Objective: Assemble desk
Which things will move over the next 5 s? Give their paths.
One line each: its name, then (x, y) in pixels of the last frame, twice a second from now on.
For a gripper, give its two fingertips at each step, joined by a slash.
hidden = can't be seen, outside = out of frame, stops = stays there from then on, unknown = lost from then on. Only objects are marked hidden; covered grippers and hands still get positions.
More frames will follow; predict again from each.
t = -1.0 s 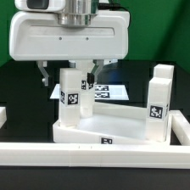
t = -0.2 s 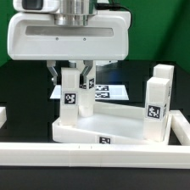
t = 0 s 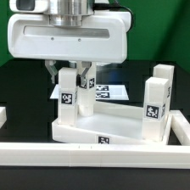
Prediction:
white desk leg: (68, 97) (68, 97) (67, 97) (67, 97) (67, 97) (67, 97) (67, 97) (66, 96) (63, 96) (64, 95) (65, 95)
white desk top with legs: (115, 119) (115, 119) (115, 119) (115, 118) (115, 118) (115, 118) (115, 118) (112, 118) (111, 118) (112, 118) (113, 117)
gripper: (61, 84)/(77, 85) (63, 83)/(75, 86) (64, 83)/(73, 86) (60, 81)/(85, 89) (53, 83)/(88, 86) (52, 85)/(88, 84) (56, 85)/(78, 83) (59, 85)/(74, 84) (55, 83)/(71, 84) (56, 82)/(69, 85) (57, 81)/(67, 85)

